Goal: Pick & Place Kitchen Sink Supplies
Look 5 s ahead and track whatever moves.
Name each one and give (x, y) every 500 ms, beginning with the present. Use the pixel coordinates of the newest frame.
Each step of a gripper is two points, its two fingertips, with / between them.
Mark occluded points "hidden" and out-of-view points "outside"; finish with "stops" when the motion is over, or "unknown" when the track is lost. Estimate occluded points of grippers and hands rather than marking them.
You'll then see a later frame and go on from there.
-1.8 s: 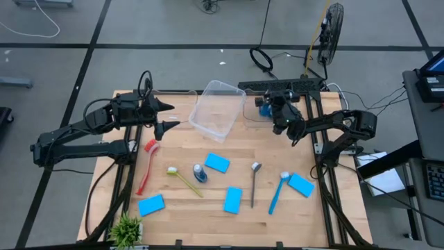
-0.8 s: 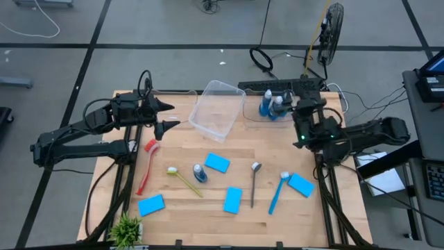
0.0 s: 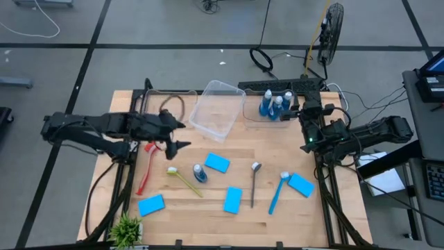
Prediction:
robot's left gripper: (187, 127)/(192, 143) (188, 144)/(193, 161) (187, 150)/(192, 167) (187, 149)/(192, 166) (187, 149)/(193, 166) (191, 154)/(196, 170) (192, 153)/(194, 171) (195, 157)/(197, 175) stops
robot's right gripper: (296, 94)/(304, 93) (286, 110)/(294, 107) (283, 121)/(288, 115) (285, 117)/(291, 111) (284, 125)/(288, 118) (281, 132)/(285, 125) (276, 140)/(279, 133) (275, 141)/(278, 134) (276, 146)/(277, 139) (285, 144)/(285, 137) (284, 145)/(285, 138)

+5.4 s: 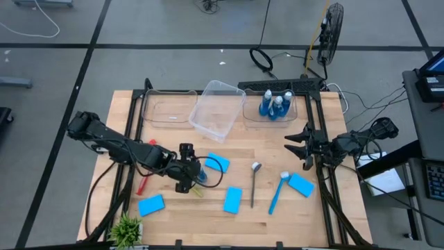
blue dish soap bottle: (200, 174) (200, 174) (200, 174) (204, 172) (209, 170) (213, 169) (228, 166) (242, 161) (248, 144) (251, 139) (251, 141)
robot's left gripper: (199, 160)/(198, 177) (203, 162)/(201, 180) (203, 162)/(200, 179) (202, 166)/(200, 176) (202, 167)/(201, 175) (210, 161)/(210, 169) (225, 150)/(226, 158) (240, 153)/(240, 161) (250, 135)/(250, 143) stops
robot's right gripper: (284, 145)/(285, 138) (284, 145)/(285, 138) (284, 145)/(285, 138) (284, 145)/(285, 138) (285, 144)/(285, 137) (286, 144)/(286, 136) (287, 141)/(287, 134) (278, 147)/(278, 140) (277, 146)/(278, 139) (271, 139)/(274, 132) (261, 141)/(265, 129)

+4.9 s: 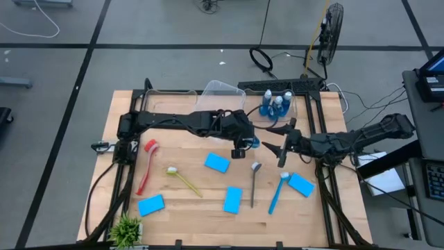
blue dish soap bottle: (250, 140) (252, 142) (252, 142) (252, 142) (252, 142) (253, 142) (253, 142) (253, 141) (254, 141) (257, 141) (266, 136)
robot's right gripper: (262, 141)/(266, 129) (253, 144)/(256, 131) (248, 142)/(252, 130) (249, 140)/(251, 132) (249, 140)/(251, 132) (249, 139)/(250, 133) (249, 139)/(250, 133) (250, 137)/(252, 132) (251, 134)/(253, 130) stops

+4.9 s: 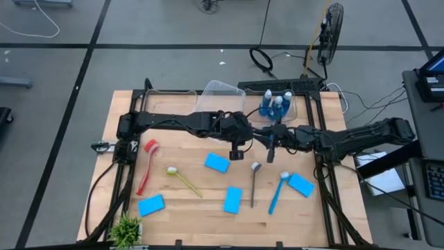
blue dish soap bottle: (264, 136) (275, 134) (275, 134) (275, 134) (275, 134) (275, 134) (275, 134) (275, 134) (275, 134) (274, 136) (270, 137)
robot's left gripper: (249, 138)/(249, 139) (243, 140)/(243, 141) (243, 138)/(243, 141) (240, 124)/(241, 130) (237, 112)/(239, 120) (235, 107)/(237, 115) (231, 88)/(234, 98) (234, 84)/(235, 94) (237, 88)/(239, 99) (239, 93)/(242, 104) (238, 92)/(241, 103)
robot's right gripper: (252, 134)/(252, 131) (269, 140)/(270, 138) (280, 151)/(281, 148) (285, 149)/(290, 142) (289, 143)/(296, 134) (291, 145)/(297, 135) (292, 143)/(299, 134) (292, 142)/(299, 133) (291, 144)/(298, 135) (289, 150)/(294, 141) (289, 151)/(294, 141)

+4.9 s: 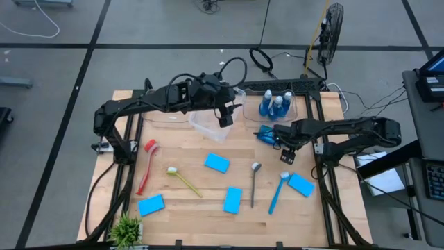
blue dish soap bottle: (270, 137) (270, 137) (270, 137) (270, 137) (269, 137) (268, 137) (268, 138) (271, 142) (273, 138) (267, 110) (264, 96)
robot's left gripper: (238, 92)/(241, 103) (238, 90)/(241, 102) (238, 90)/(240, 101) (238, 90)/(241, 102) (238, 91)/(241, 103) (238, 91)/(241, 103) (238, 91)/(241, 102) (238, 91)/(241, 102) (232, 95)/(234, 106) (222, 100)/(225, 111) (221, 100)/(223, 110)
robot's right gripper: (288, 153)/(292, 143) (290, 149)/(295, 139) (286, 148)/(291, 138) (288, 150)/(292, 140) (286, 149)/(290, 140) (284, 147)/(287, 139) (284, 146)/(286, 141) (292, 151)/(293, 146) (298, 139)/(298, 133) (290, 103)/(289, 98) (279, 86)/(276, 82)

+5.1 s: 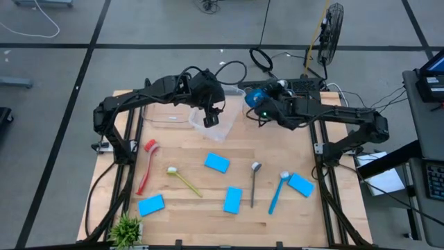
blue dish soap bottle: (263, 94) (271, 99) (269, 104) (267, 109) (264, 115) stops
robot's left gripper: (220, 100)/(222, 110) (220, 98)/(222, 108) (225, 96)/(226, 106) (227, 93)/(228, 103) (228, 93)/(229, 103) (228, 93)/(229, 103) (228, 93)/(229, 103) (227, 93)/(229, 103) (226, 94)/(227, 104) (216, 97)/(218, 107) (201, 96)/(203, 106)
robot's right gripper: (281, 85)/(277, 81) (282, 89)/(277, 87) (285, 93)/(280, 91) (284, 97)/(279, 96) (277, 104)/(272, 104) (277, 104)/(271, 103) (273, 100)/(266, 98) (270, 95)/(264, 92) (269, 80)/(264, 76) (297, 70)/(300, 63) (300, 79)/(308, 73)

